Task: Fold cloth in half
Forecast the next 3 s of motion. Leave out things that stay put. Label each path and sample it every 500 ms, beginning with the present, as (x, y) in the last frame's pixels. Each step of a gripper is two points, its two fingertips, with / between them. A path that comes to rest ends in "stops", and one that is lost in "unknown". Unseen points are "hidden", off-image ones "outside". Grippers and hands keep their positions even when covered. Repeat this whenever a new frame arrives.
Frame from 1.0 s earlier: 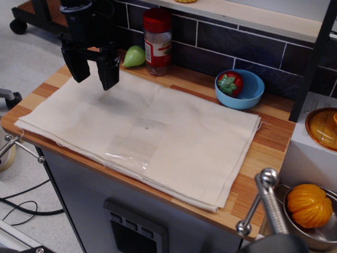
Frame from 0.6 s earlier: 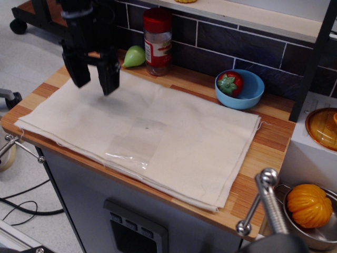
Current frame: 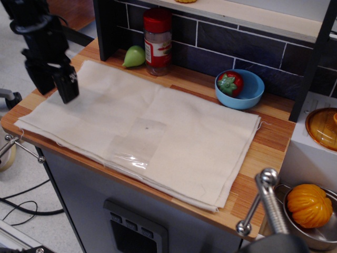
cream cloth: (146, 130) (145, 129) (143, 128) (141, 126) (143, 126) (167, 133) (184, 140)
black robot gripper: (47, 91)/(69, 101) (46, 90)/(68, 100) (45, 88)/(66, 100) (52, 89)/(66, 98) (57, 92)/(65, 98) (95, 81)/(103, 86) (135, 84)/(143, 89)

